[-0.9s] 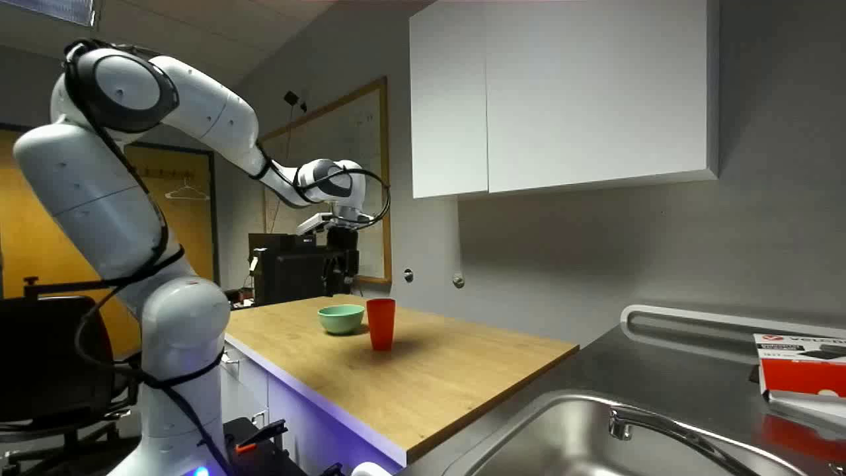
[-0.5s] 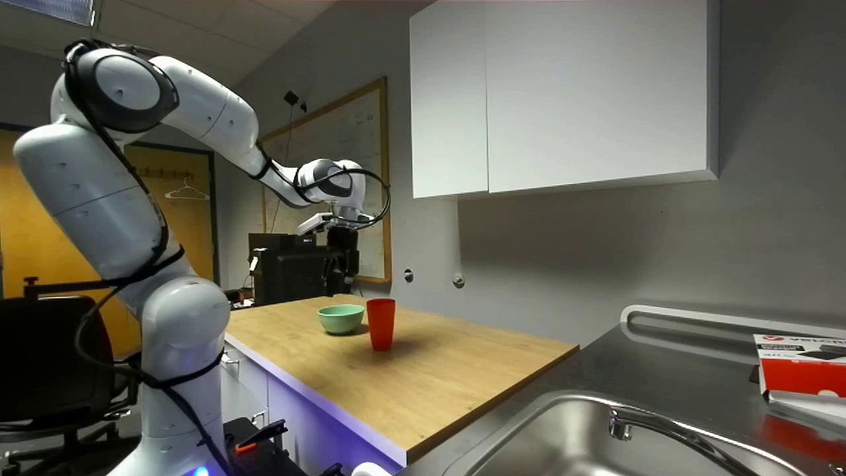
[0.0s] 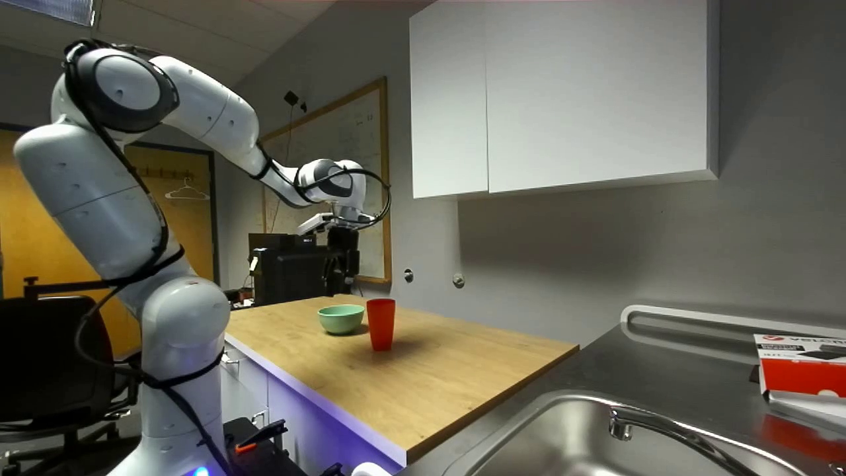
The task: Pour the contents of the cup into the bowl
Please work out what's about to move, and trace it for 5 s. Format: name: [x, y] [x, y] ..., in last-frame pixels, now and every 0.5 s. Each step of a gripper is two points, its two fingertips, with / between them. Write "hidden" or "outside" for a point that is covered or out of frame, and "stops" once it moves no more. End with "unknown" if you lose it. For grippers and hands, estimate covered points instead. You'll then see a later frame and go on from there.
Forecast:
red plastic cup: [381, 324] [381, 324] [381, 324] [381, 324] [385, 325] [392, 325] [392, 320] [380, 305] [369, 296] [365, 295] [361, 292]
gripper: [347, 293]/[331, 296] [360, 293]/[345, 294] [381, 293]/[366, 292] [398, 308]/[384, 305] [403, 318]/[394, 316] [402, 317]/[401, 316] [401, 313]/[400, 312] [386, 292]/[386, 292] [369, 279]/[369, 279] [364, 286]/[364, 287] [356, 276]/[356, 277]

